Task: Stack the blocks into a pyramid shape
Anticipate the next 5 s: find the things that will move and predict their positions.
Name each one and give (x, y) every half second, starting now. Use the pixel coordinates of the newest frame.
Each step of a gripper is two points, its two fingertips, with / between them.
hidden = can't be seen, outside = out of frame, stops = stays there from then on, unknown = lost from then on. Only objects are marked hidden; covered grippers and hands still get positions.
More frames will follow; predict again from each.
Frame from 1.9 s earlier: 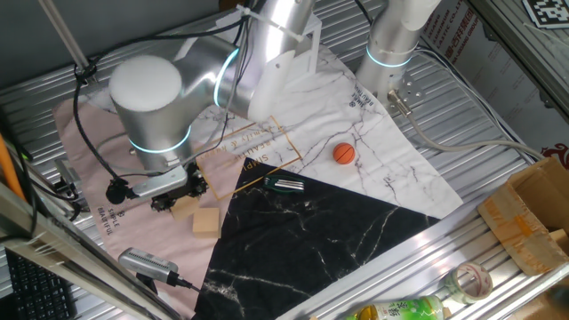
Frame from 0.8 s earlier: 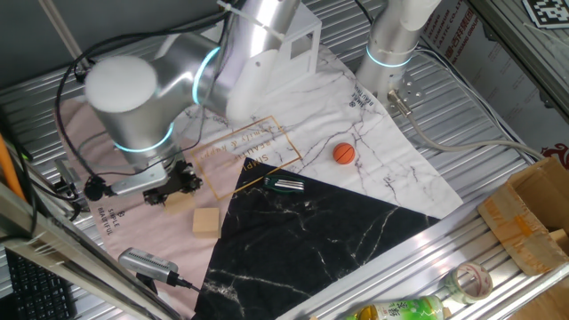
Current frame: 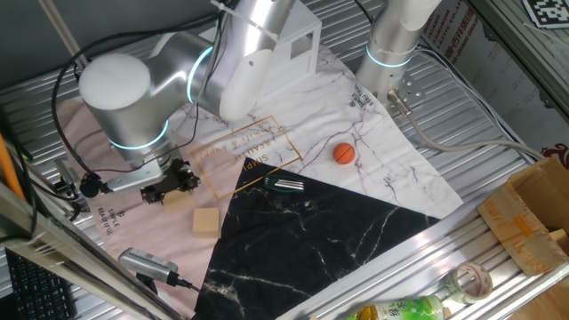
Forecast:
wooden cube block: (175, 196) (173, 193) (171, 190) (169, 188) (168, 186) (167, 185) (166, 183) stops
gripper: (188, 193)/(165, 201) (186, 189)/(162, 198) (183, 186)/(160, 195) (182, 184)/(158, 192) (180, 183)/(157, 191) (179, 181)/(156, 189) (179, 179)/(156, 187) (178, 178)/(155, 186) stops

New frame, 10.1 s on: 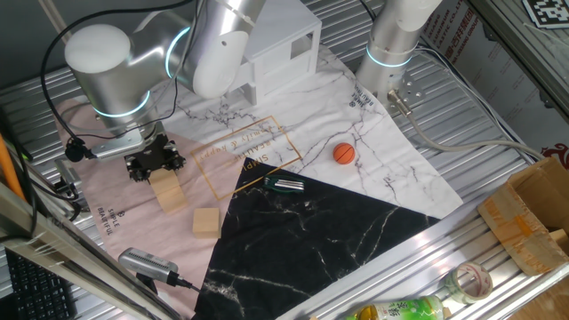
gripper: (175, 174)/(152, 182) (175, 174)/(152, 182) (175, 174)/(152, 183) (175, 175)/(152, 182) (175, 175)/(152, 183) (174, 175)/(152, 183) (176, 173)/(150, 183) (178, 172)/(147, 183) (175, 175)/(144, 186) (172, 181)/(140, 191) (176, 191)/(143, 199)

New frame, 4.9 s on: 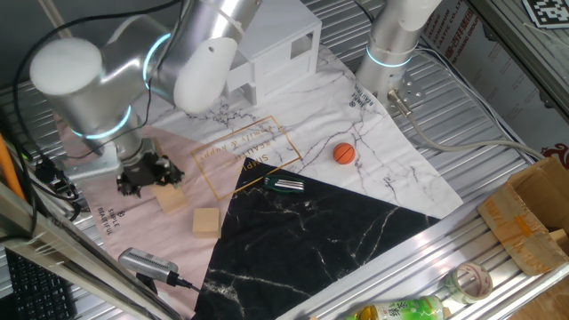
gripper: (176, 188)/(143, 196) (174, 195)/(141, 204) (174, 199)/(145, 205) (170, 197)/(156, 201) (165, 197)/(165, 197) (168, 194)/(168, 194) (169, 192)/(169, 192) (170, 190)/(170, 190) (171, 189)/(171, 189) (172, 187)/(172, 187) (173, 184)/(173, 184)

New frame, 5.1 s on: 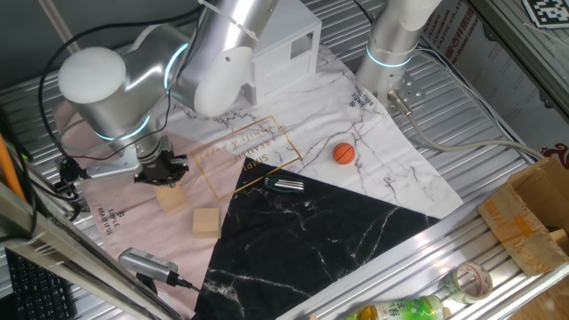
gripper: (173, 185)/(173, 185) (176, 191)/(176, 191) (180, 200)/(180, 200) (183, 202)/(183, 202) (183, 204)/(183, 204) (183, 205)/(183, 205) (187, 205)/(187, 205) (195, 214)/(195, 214) (198, 214)/(198, 214) stops

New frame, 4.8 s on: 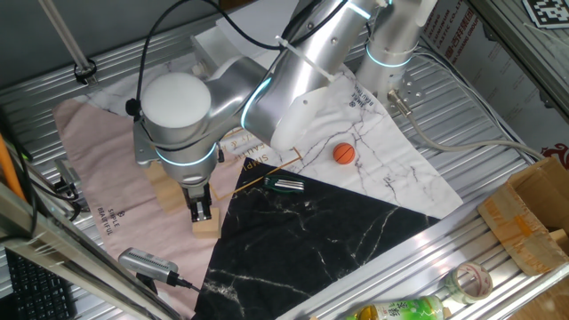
gripper: (202, 211)/(202, 211) (202, 211)/(202, 211) (202, 214)/(202, 208) (202, 220)/(199, 204) (201, 229)/(197, 197) (203, 235)/(197, 198) (206, 236)/(200, 200) (209, 236)/(203, 200) (209, 238)/(203, 202) (209, 240)/(203, 204) (209, 237)/(204, 209)

